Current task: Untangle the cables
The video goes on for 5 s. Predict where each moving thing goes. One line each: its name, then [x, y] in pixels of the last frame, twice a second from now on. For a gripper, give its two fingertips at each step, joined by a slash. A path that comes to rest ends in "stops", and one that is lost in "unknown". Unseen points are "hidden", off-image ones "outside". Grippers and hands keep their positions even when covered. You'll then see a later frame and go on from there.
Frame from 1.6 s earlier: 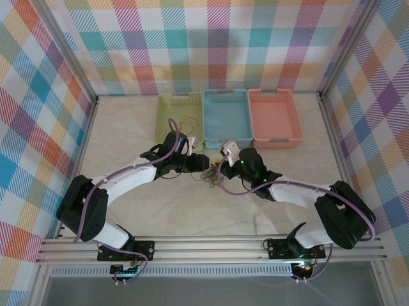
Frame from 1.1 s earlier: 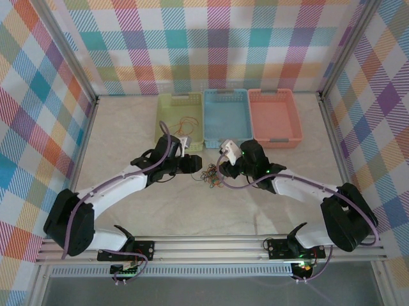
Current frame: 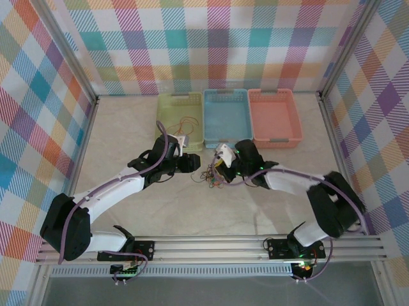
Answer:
black cable: [207, 174] [211, 174] [214, 174] [215, 171] [216, 172] [216, 176] [213, 178] [209, 177] [209, 175] [208, 169] [207, 167]
green cable: [213, 180] [216, 182] [218, 183] [219, 184] [218, 185] [215, 186] [210, 186] [205, 187] stops
robot's left gripper: [192, 161]/[200, 161] [201, 166]/[209, 168] [206, 166]/[214, 171] [206, 166]/[215, 171] [207, 164]/[216, 169] [206, 160]/[216, 166] [208, 160]/[212, 162] [207, 156]/[215, 161] [212, 157]/[212, 157] [206, 156]/[207, 156] [203, 153]/[204, 153]
robot's right gripper: [216, 167]/[216, 166] [213, 159]/[214, 159] [214, 159]/[214, 159] [215, 153]/[216, 153] [211, 155]/[211, 155] [208, 156]/[208, 156] [207, 158]/[207, 158] [209, 157]/[209, 157] [209, 157]/[210, 157] [213, 152]/[215, 150] [213, 157]/[217, 154]

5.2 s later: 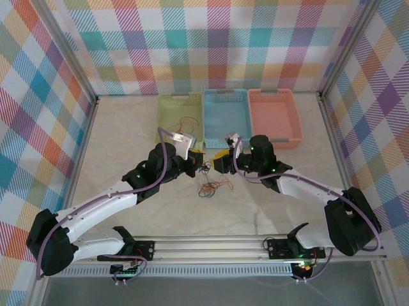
black cable: [206, 168] [205, 171] [204, 173] [205, 174] [206, 176] [206, 176] [208, 176] [209, 176] [211, 175] [213, 173] [213, 169]
black cable: [205, 169] [204, 172] [204, 174] [205, 175] [206, 177] [206, 177] [207, 178] [209, 178] [210, 178] [212, 177] [213, 172]
robot's left gripper: [204, 153]/[204, 153] [206, 158]/[207, 158] [207, 159]/[207, 159] [208, 160]/[208, 160] [213, 170]/[213, 170] [213, 173]/[214, 174] [212, 170]/[212, 170] [217, 170]/[217, 170] [220, 174]/[220, 175] [221, 173]/[221, 173] [215, 172]/[216, 173]
robot's right gripper: [210, 161]/[215, 156] [205, 171]/[210, 160] [207, 166]/[207, 164] [208, 166]/[212, 158] [212, 171]/[217, 159] [215, 165]/[215, 164] [215, 168]/[219, 159] [210, 177]/[213, 167] [207, 179]/[209, 167] [207, 174]/[208, 170] [212, 164]/[212, 163]

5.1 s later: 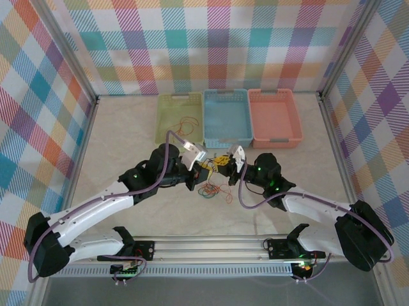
black cable: [212, 167] [211, 167] [209, 167] [193, 165] [197, 166] [205, 167] [207, 169] [206, 150] [189, 133] [173, 128] [124, 136]
black cable: [213, 170] [218, 168] [219, 168] [200, 185] [205, 197] [211, 199] [206, 198] [209, 181] [215, 169] [220, 164] [226, 163]
orange cable: [216, 192] [216, 192] [216, 192] [216, 192] [214, 195] [212, 197] [212, 196] [212, 187] [213, 171] [223, 175] [234, 172]
green cable: [207, 191] [207, 191] [207, 191] [206, 192] [203, 196] [201, 198] [201, 198] [203, 191] [208, 173] [219, 167] [229, 165]
robot's left gripper: [211, 170]/[211, 171] [195, 163]/[195, 163] [194, 166]/[194, 166] [181, 154]/[181, 154] [190, 142]/[191, 142] [200, 142]/[200, 142] [207, 140]/[207, 140] [200, 123]/[200, 123] [164, 107]/[164, 107] [133, 101]/[134, 102] [98, 96]/[98, 96]
robot's right gripper: [215, 161]/[215, 160] [219, 159]/[219, 159] [221, 159]/[221, 159] [233, 153]/[241, 149] [224, 157]/[233, 149] [214, 179]/[219, 159] [200, 176]/[202, 162] [203, 164]/[204, 162] [212, 157]/[214, 154] [217, 156]/[223, 153] [222, 157]/[228, 154]

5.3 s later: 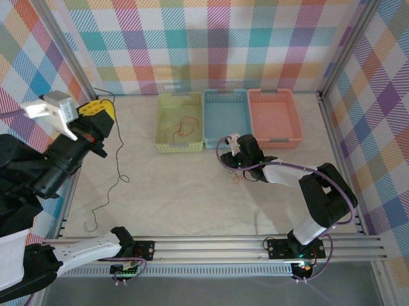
black cable: [112, 167] [149, 165] [187, 162] [198, 162] [201, 163] [227, 128] [228, 115] [235, 110] [249, 122] [263, 144] [269, 154]
black cable: [227, 163] [222, 169] [216, 175] [215, 176] [215, 176] [216, 175] [214, 159] [220, 154] [223, 152] [224, 154] [225, 156]
robot's left gripper: [113, 101]/[114, 101] [141, 106]/[142, 107] [183, 127]/[184, 127] [191, 134]/[191, 134] [189, 135]/[189, 135] [139, 154]/[158, 162] [160, 176]/[177, 180] [182, 173]/[198, 176] [203, 173]/[218, 176] [217, 163]/[231, 163] [218, 162]/[233, 163]
robot's right gripper: [223, 157]/[229, 154] [222, 158]/[235, 152] [219, 159]/[229, 145] [201, 178]/[203, 160] [195, 165]/[195, 165] [217, 103]/[218, 102] [228, 68]/[228, 68] [231, 55]/[231, 55] [260, 94]/[261, 94] [283, 138]/[284, 138] [294, 155]/[295, 155]

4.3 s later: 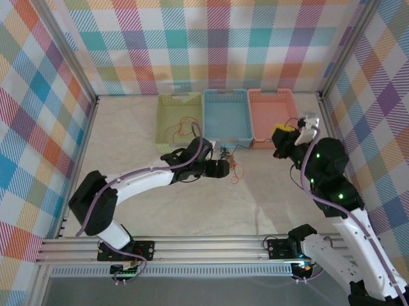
black cable: [261, 140] [267, 150] [272, 160] [289, 167] [308, 175] [252, 122] [237, 100] [224, 107] [225, 123] stops
black cable: [224, 153] [225, 155] [225, 158] [226, 159] [224, 159] [220, 161] [219, 162] [217, 163] [216, 166] stops
robot's left gripper: [212, 167]/[227, 168] [216, 164]/[231, 165] [222, 155]/[237, 156] [223, 158]/[232, 158] [221, 159]/[230, 159] [214, 152]/[225, 153] [200, 161]/[212, 162] [196, 167]/[208, 167] stops
robot's right gripper: [275, 125]/[275, 125] [293, 149]/[294, 149] [295, 157]/[296, 157] [306, 160]/[307, 159] [310, 155]/[311, 155] [260, 96]/[260, 96] [241, 51]/[241, 51] [227, 90]/[228, 90] [222, 116]/[230, 116] [235, 147]/[242, 146] [234, 161]/[242, 159]

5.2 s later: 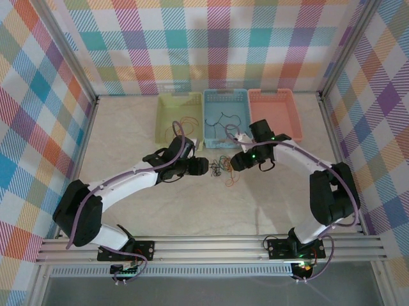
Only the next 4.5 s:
orange cable: [229, 171] [229, 171] [224, 173] [216, 174] [208, 176] [212, 178] [212, 180] [209, 178] [212, 173] [223, 170]
green cable: [224, 163] [224, 163] [221, 165] [216, 167] [210, 170] [212, 170] [212, 170] [210, 168] [209, 166] [205, 162]
robot's left gripper: [194, 164]/[205, 165] [190, 161]/[201, 161] [188, 161]/[199, 162] [181, 155]/[193, 156] [195, 158]/[206, 162] [203, 164]/[212, 170] [205, 166]/[215, 173] [208, 166]/[216, 171] [205, 164]/[211, 167] [193, 161]/[199, 162]
robot's right gripper: [232, 166]/[240, 162] [233, 176]/[239, 172] [220, 167]/[220, 166] [216, 171]/[216, 171] [213, 170]/[214, 170] [216, 171]/[216, 171] [215, 175]/[215, 174] [212, 171]/[212, 170] [215, 174]/[215, 174] [235, 181]/[235, 181]

